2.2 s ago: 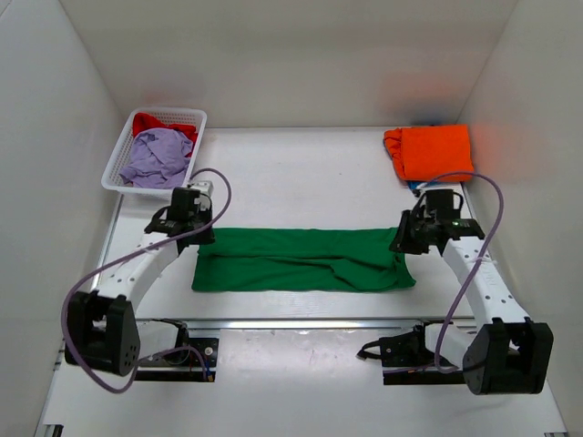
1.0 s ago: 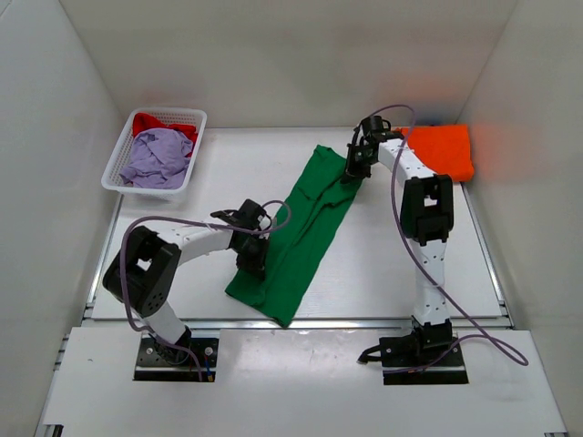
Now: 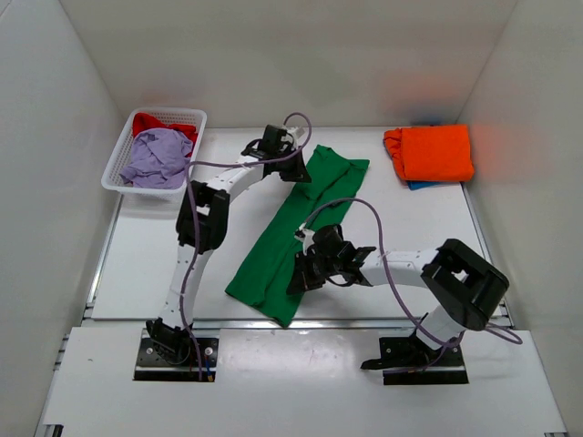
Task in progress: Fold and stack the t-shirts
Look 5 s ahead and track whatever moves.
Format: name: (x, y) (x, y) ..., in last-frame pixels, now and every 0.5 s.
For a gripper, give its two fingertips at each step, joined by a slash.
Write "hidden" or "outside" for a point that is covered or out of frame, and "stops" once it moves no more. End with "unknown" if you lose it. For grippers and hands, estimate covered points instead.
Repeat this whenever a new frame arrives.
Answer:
green t-shirt: (295, 235) (299, 232) (299, 230) (299, 230) (298, 231) (298, 231) (298, 231) (297, 237) (297, 237) (298, 217) (300, 204)
robot's left gripper: (310, 182)/(310, 182) (307, 177)/(307, 177) (291, 176)/(291, 176) (277, 176)/(277, 176) (272, 176)/(278, 173) (258, 262)/(268, 260) (257, 287)/(268, 286) (262, 302)/(262, 302) (260, 298)/(260, 298) (265, 222)/(265, 222) (256, 198)/(262, 193)
robot's right gripper: (287, 293)/(287, 293) (297, 292)/(297, 292) (313, 294)/(313, 294) (322, 295)/(322, 295) (315, 283)/(321, 281) (329, 303)/(346, 304) (319, 306)/(332, 307) (327, 314)/(327, 314) (329, 314)/(329, 314) (329, 234)/(329, 234) (327, 211)/(341, 214)

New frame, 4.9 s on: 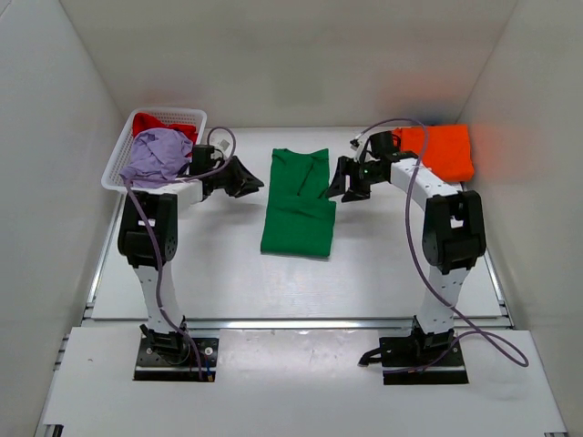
green t-shirt: (300, 204) (300, 204) (300, 204) (300, 204) (300, 204) (299, 204) (299, 204) (304, 223) (308, 241) (308, 210) (311, 204)
robot's left gripper: (258, 191)/(264, 185) (263, 245)/(271, 240) (260, 245)/(266, 242) (259, 240)/(264, 237) (263, 243)/(263, 243) (258, 246)/(262, 244) (258, 252)/(269, 247) (269, 274)/(269, 274) (270, 284)/(270, 284) (272, 169)/(284, 160) (266, 192)/(280, 178)
robot's right gripper: (327, 198)/(339, 201) (323, 256)/(335, 262) (319, 250)/(325, 253) (318, 249)/(324, 252) (317, 249)/(324, 252) (317, 250)/(323, 253) (317, 251)/(321, 253) (326, 282)/(326, 282) (333, 298)/(333, 298) (340, 181)/(343, 183) (337, 208)/(352, 217)

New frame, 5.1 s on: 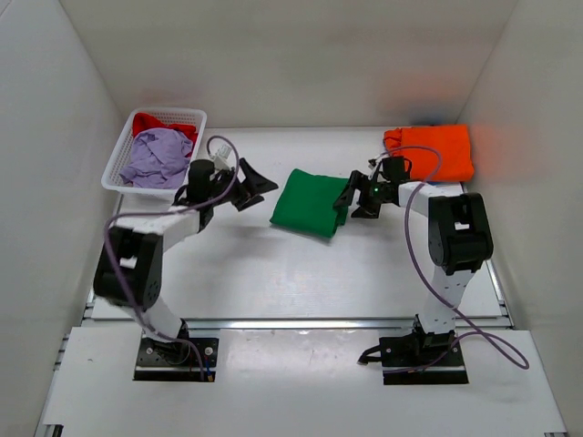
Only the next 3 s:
green t-shirt: (312, 203) (330, 195) (353, 183) (412, 136) (423, 143) (430, 149) (431, 150)
robot's left gripper: (263, 197)/(277, 184) (247, 217)/(262, 206) (248, 221)/(264, 209) (250, 223)/(266, 212) (250, 224)/(267, 213) (253, 226)/(270, 215) (248, 227)/(267, 218)
robot's right gripper: (334, 206)/(350, 215) (311, 212)/(311, 212) (371, 187)/(371, 187) (422, 130)/(423, 130) (441, 142)/(441, 142) (451, 149)/(452, 149) (452, 144)/(470, 137)

